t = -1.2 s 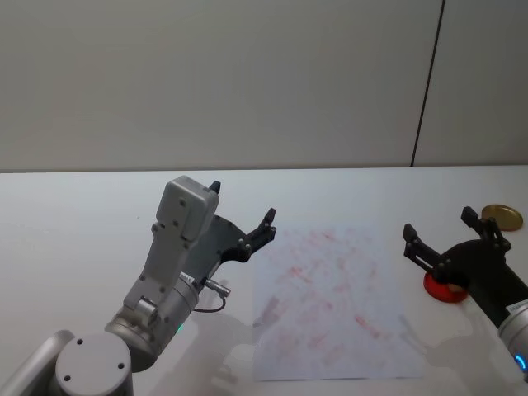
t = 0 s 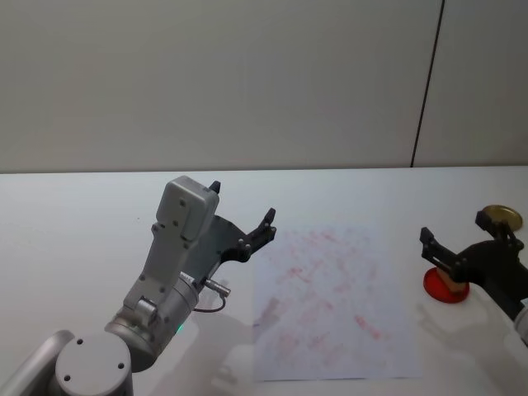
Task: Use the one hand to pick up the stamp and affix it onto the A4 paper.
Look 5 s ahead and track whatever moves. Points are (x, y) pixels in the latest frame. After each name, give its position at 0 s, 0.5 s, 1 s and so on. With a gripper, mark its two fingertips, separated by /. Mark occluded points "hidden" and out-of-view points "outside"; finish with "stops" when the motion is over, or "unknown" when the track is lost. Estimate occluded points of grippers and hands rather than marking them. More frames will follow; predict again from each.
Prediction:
wooden stamp block: (452, 272) (452, 272) (452, 272) (452, 272) (449, 272) (446, 268) (427, 263) (395, 277) (382, 291) (379, 300) (377, 303)
robot's right gripper: (422, 234)/(474, 217) (429, 252)/(478, 237) (425, 269)/(472, 256) (425, 275)/(465, 264) (435, 273)/(455, 267) (440, 267)/(451, 264) (410, 262)/(421, 257) (378, 278)/(388, 272) (373, 293)/(383, 288) (371, 304)/(380, 299) (368, 308)/(377, 303)

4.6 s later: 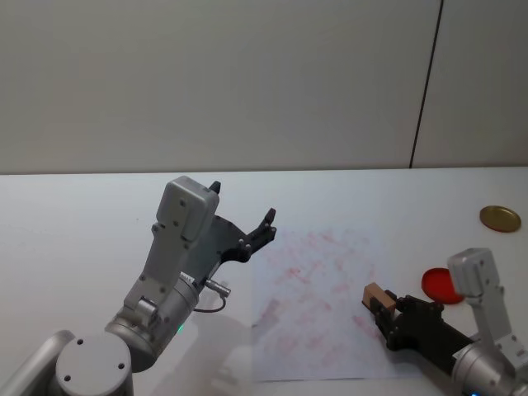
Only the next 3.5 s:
wooden stamp block: (379, 302) (377, 304) (402, 285) (428, 266) (453, 247) (461, 261) (457, 269) (459, 275)
robot's right gripper: (370, 305)/(379, 300) (368, 308)/(377, 303) (376, 274)/(386, 269) (412, 245)/(423, 240) (444, 248)/(455, 244) (452, 262)/(462, 258) (447, 268)/(457, 265) (439, 275)/(463, 267)

